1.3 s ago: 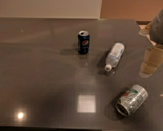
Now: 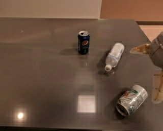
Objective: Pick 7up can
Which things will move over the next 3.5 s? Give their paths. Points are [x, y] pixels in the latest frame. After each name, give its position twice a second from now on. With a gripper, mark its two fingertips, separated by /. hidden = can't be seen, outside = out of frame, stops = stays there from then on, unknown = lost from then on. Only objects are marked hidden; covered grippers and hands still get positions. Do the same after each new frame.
silver and green 7up can: [132, 100] [132, 100] [132, 100] [132, 100] [132, 100] [131, 98] [131, 94] [131, 88]
robot gripper: [130, 52]/[155, 103] [123, 65]/[152, 115] [116, 78]/[150, 127] [116, 80]/[149, 125] [118, 85]/[142, 117] [121, 88]/[140, 110] [123, 85]/[140, 105] [123, 80]/[140, 99]

